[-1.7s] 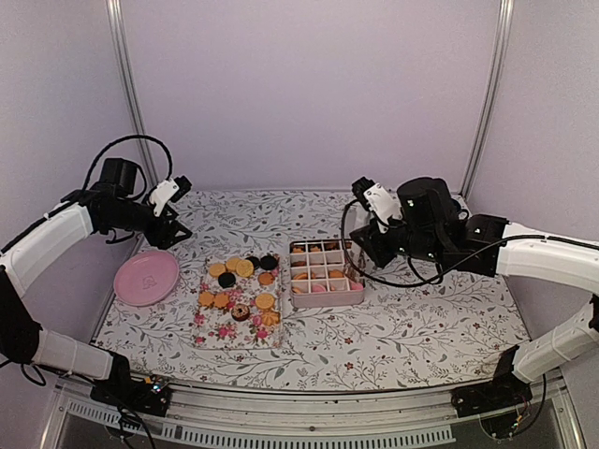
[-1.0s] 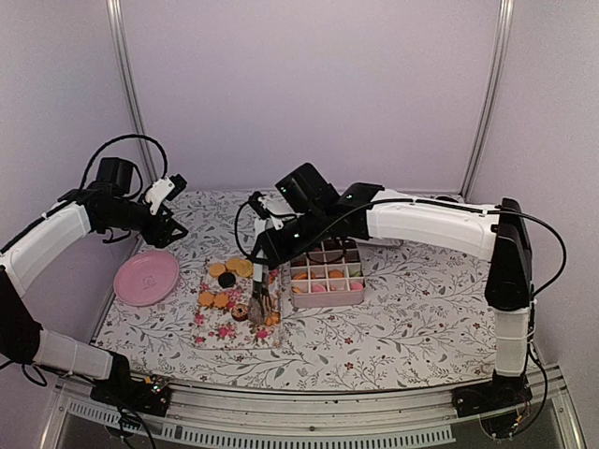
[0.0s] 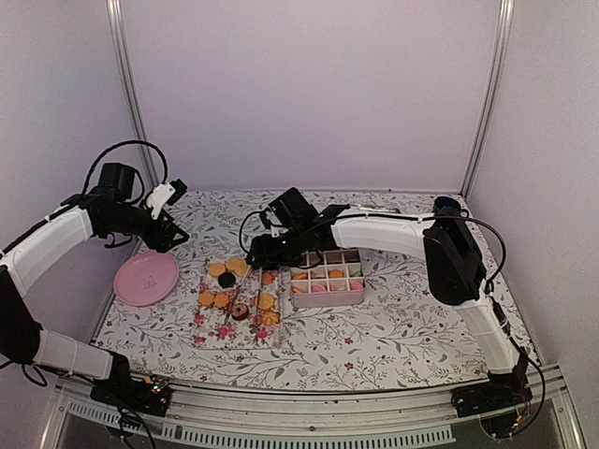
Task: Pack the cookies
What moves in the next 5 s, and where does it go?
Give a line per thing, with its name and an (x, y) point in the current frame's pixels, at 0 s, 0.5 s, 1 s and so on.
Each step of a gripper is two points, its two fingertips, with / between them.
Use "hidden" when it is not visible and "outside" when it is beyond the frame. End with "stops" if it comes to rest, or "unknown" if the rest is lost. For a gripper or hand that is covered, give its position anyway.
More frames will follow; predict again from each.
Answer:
pink tin lid with bunny picture: (373, 225) (373, 225) (373, 225) (373, 225) (348, 216) (316, 204) (283, 191) (264, 192) (257, 192) (252, 182) (248, 195)
robot's left gripper: (172, 222)/(187, 238) (172, 221)/(187, 237) (171, 220)/(186, 236) (171, 220)/(186, 236) (174, 220)/(189, 237) (204, 210)/(217, 223) (231, 194)/(239, 195) (231, 193)/(234, 190) (230, 192)/(230, 192) (228, 188)/(228, 188) (212, 157)/(213, 159)
robot's right gripper: (249, 261)/(270, 261) (344, 207)/(364, 211) (391, 228)/(407, 232) (398, 239)/(406, 240) (405, 239)/(405, 239) (405, 205)/(405, 205) (336, 211)/(336, 211) (310, 212)/(310, 212) (305, 213)/(305, 213) (288, 209)/(311, 209) (309, 177)/(325, 187)

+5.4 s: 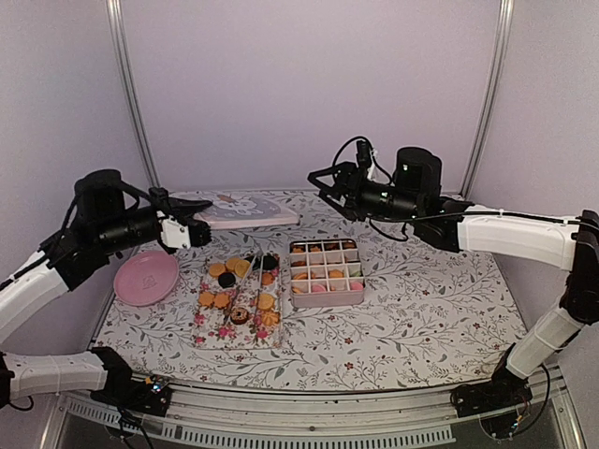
pink tin lid with bunny picture: (244, 212) (244, 216) (249, 219) (256, 222) (285, 241) (328, 252) (334, 260) (334, 263) (333, 264) (328, 265) (326, 264)
robot's left gripper: (211, 204)/(211, 207) (213, 216)/(214, 218) (218, 222)/(218, 223) (221, 221)/(222, 222) (246, 220)/(243, 248) (251, 223)/(242, 264) (257, 237)/(257, 267) (266, 252)/(267, 279) (267, 253)/(270, 278) (271, 258)/(275, 280) (276, 258)/(282, 278)
robot's right gripper: (310, 178)/(320, 194) (291, 207)/(299, 223) (305, 199)/(310, 217) (298, 209)/(300, 223) (312, 228)/(312, 230) (363, 241)/(363, 243) (359, 255)/(359, 257) (354, 247)/(361, 261) (356, 253)/(372, 265) (343, 257)/(363, 265) (337, 257)/(360, 262)

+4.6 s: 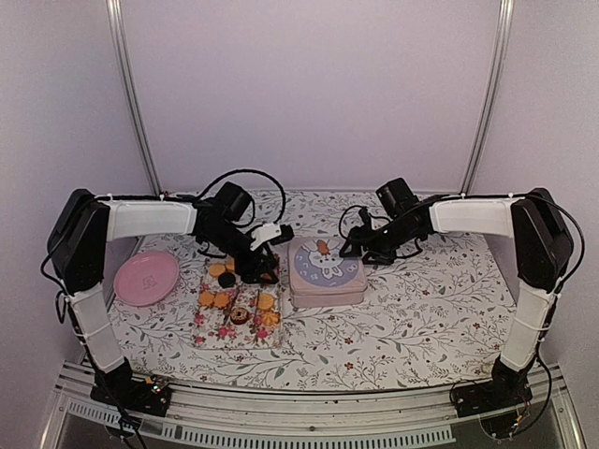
robot's left gripper: (272, 260)/(276, 282) (280, 255)/(287, 273) (284, 252)/(292, 263) (273, 275)/(280, 286) (276, 252)/(288, 262) (280, 263)/(292, 266) (280, 252)/(292, 257) (283, 253)/(294, 259) (284, 259)/(296, 265) (275, 238)/(287, 246) (258, 259)/(270, 273)
robot's right gripper: (340, 255)/(362, 262) (337, 257)/(360, 262) (338, 259)/(362, 263) (339, 262)/(362, 265) (342, 240)/(366, 244) (324, 242)/(349, 245) (325, 247)/(351, 249) (330, 251)/(356, 253) (340, 256)/(367, 257) (348, 257)/(372, 259) (348, 257)/(372, 260)

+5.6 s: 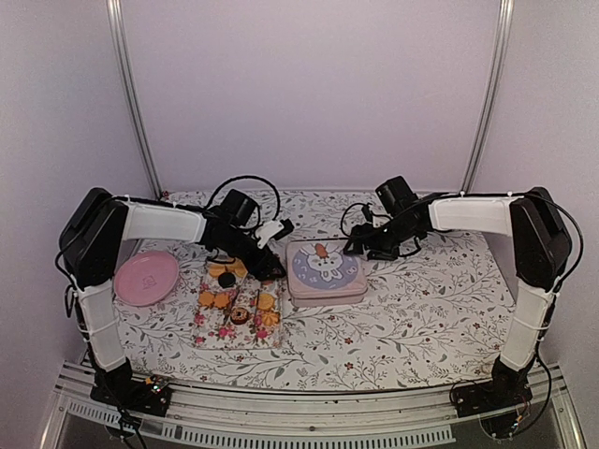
robot's left gripper: (272, 258)/(284, 275) (273, 259)/(285, 275) (261, 259)/(273, 275) (283, 273)/(291, 294) (285, 280)/(293, 308) (290, 279)/(300, 309) (299, 273)/(308, 305) (297, 267)/(304, 299) (293, 261)/(301, 293) (300, 252)/(309, 287) (283, 236)/(296, 271)
robot's right gripper: (345, 252)/(368, 257) (343, 250)/(365, 255) (346, 268)/(367, 273) (346, 264)/(367, 268) (344, 257)/(365, 263) (346, 262)/(366, 269) (345, 263)/(365, 269) (346, 262)/(366, 269) (346, 263)/(366, 269) (348, 264)/(367, 270) (353, 260)/(377, 267)

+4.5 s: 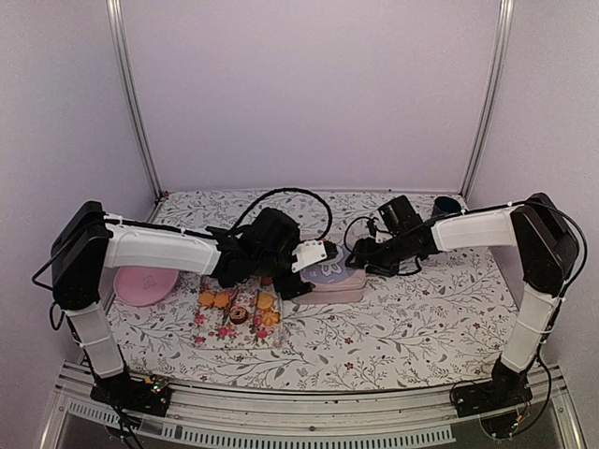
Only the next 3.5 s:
robot's left gripper: (301, 250)/(311, 285) (280, 232)/(294, 267) (148, 195)/(177, 209) (136, 249)/(165, 254) (145, 220)/(175, 224) (144, 234)/(175, 239) (139, 249)/(171, 254) (152, 253)/(182, 265)
robot's right gripper: (348, 264)/(368, 270) (354, 258)/(378, 265) (393, 217)/(424, 226) (462, 243)/(494, 252) (473, 239)/(505, 250) (468, 230)/(499, 237) (463, 226)/(495, 230) (463, 226)/(494, 231)

